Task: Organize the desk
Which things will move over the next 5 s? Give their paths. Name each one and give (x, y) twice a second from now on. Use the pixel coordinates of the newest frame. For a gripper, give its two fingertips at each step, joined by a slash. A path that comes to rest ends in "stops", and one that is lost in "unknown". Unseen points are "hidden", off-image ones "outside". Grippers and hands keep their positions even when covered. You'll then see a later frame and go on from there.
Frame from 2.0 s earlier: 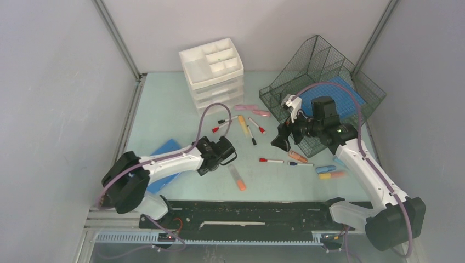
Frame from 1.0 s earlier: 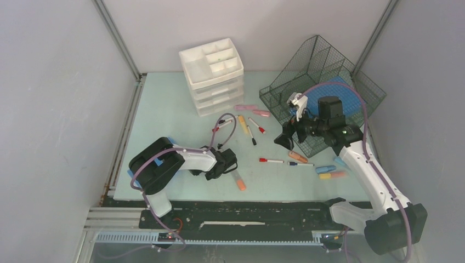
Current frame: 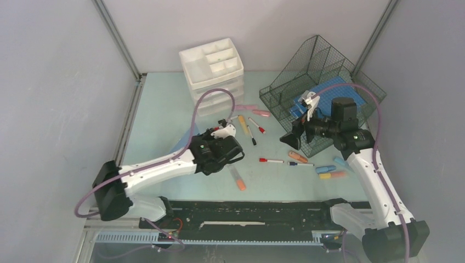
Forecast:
blue folder: (177, 149) hidden hidden hidden (202, 153) (226, 153) (266, 129) (318, 93) (357, 71) hidden (340, 85)
robot's left gripper: (193, 138)/(193, 138) (193, 140)/(193, 140) (196, 146)/(196, 146) (197, 147)/(197, 147) (192, 145)/(197, 148) (184, 142)/(201, 157) (206, 144)/(220, 159) (212, 154)/(227, 163) (212, 160)/(226, 166) stops
robot's right gripper: (281, 138)/(292, 124) (269, 164)/(267, 141) (229, 156)/(220, 134) (204, 151)/(197, 137) (208, 150)/(207, 147) (237, 143)/(235, 139) (285, 135)/(285, 132) (337, 92)/(341, 89) (376, 81)/(381, 79) (360, 77)/(364, 75) (336, 87)/(340, 84)

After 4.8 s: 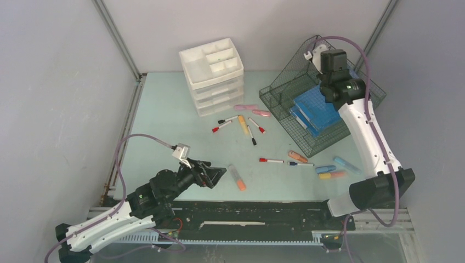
blue folder: (344, 85) (331, 85) (328, 87) (326, 91) (328, 95) stops
robot's left gripper: (211, 163)/(226, 168) (211, 163)/(225, 169) (211, 164)/(225, 169) (212, 165)/(227, 170) (213, 166)/(227, 170) (213, 166)/(227, 170) (213, 166)/(228, 170) (212, 164)/(228, 167) (205, 147)/(219, 146) (210, 137)/(219, 133) (214, 138)/(223, 134)
robot's right gripper: (346, 82)/(349, 80) (319, 95)/(324, 91) (300, 109)/(309, 99) (292, 109)/(306, 97) (278, 112)/(279, 110) (297, 116)/(299, 115) (285, 127)/(292, 119) (286, 152)/(291, 139) (285, 153)/(289, 137) (285, 153)/(290, 137) (287, 150)/(292, 135)

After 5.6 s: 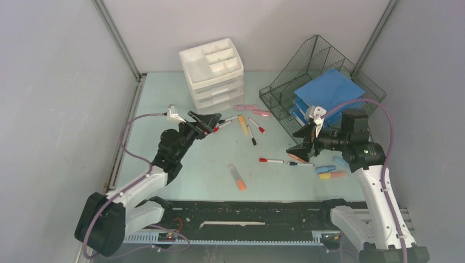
white drawer organizer: (213, 76) (213, 76) (213, 76) (212, 76) (211, 75) (206, 80) (204, 81) (203, 82) stops
robot's left gripper: (210, 120)/(219, 114) (211, 103)/(218, 94) (218, 96)/(221, 85) (219, 89)/(221, 79) (217, 84)/(217, 80) (209, 96)/(209, 92) (206, 108)/(206, 103) (209, 99)/(210, 94) (210, 97)/(210, 91) (209, 92)/(209, 87) (209, 97)/(210, 93)

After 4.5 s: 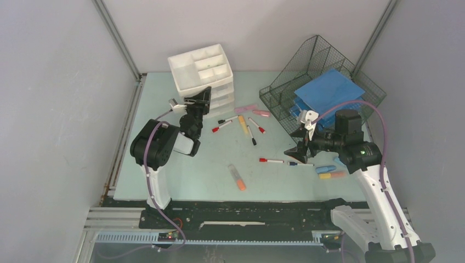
white drawer organizer: (203, 81) (202, 85) (201, 91) stops
robot's left gripper: (209, 92)/(209, 87) (209, 97)/(210, 93) (211, 110)/(212, 107) (212, 126)/(215, 122) (194, 103)/(212, 102) (201, 106)/(216, 112) (202, 105)/(216, 113) (204, 104)/(211, 108) (210, 106)/(218, 112) (204, 101)/(217, 108) (210, 109)/(213, 111)

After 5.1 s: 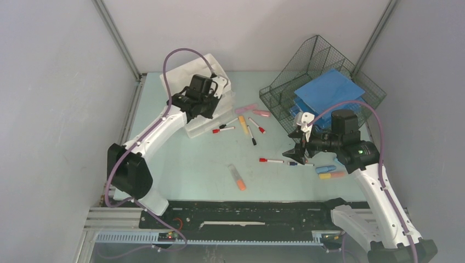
robot's left gripper: (211, 110)/(214, 112) (212, 114)/(221, 119) (208, 103)/(209, 104) (205, 108)/(210, 111) (204, 106)/(207, 107) (198, 97)/(209, 100) (190, 124)/(209, 127) (202, 144)/(214, 146) (208, 155)/(218, 155) (212, 159)/(221, 159) (208, 157)/(222, 160)
robot's right gripper: (283, 153)/(288, 136) (283, 153)/(288, 136) (282, 153)/(287, 136) (283, 153)/(287, 136) (282, 153)/(287, 136) (282, 154)/(287, 136) (282, 154)/(287, 137) (283, 155)/(288, 138) (285, 155)/(289, 138) (289, 157)/(293, 139) (309, 175)/(317, 159)

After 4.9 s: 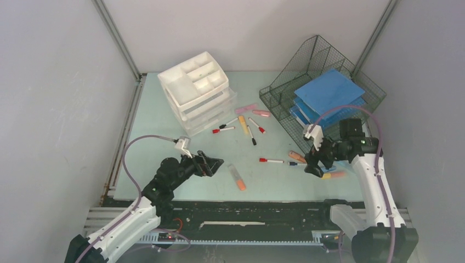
light blue highlighter: (347, 165) hidden hidden (347, 165) (347, 165) (346, 165) (343, 165) (329, 168) (316, 170) (295, 167) (280, 166)
robot's left gripper: (209, 158)/(222, 160) (206, 155)/(221, 160) (206, 154)/(221, 159) (207, 156)/(222, 158) (207, 153)/(221, 153) (206, 150)/(219, 151) (205, 152)/(217, 153) (205, 153)/(217, 156) (206, 155)/(218, 158) (214, 160)/(221, 163) (222, 160)/(228, 162)
robot's right gripper: (305, 170)/(312, 154) (328, 182)/(334, 165) (335, 176)/(342, 161) (347, 173)/(358, 160) (353, 177)/(363, 166) (352, 172)/(360, 161) (351, 169)/(353, 165) (335, 170)/(336, 166) (325, 171)/(326, 167) (305, 177)/(306, 173) (279, 166)/(279, 161)

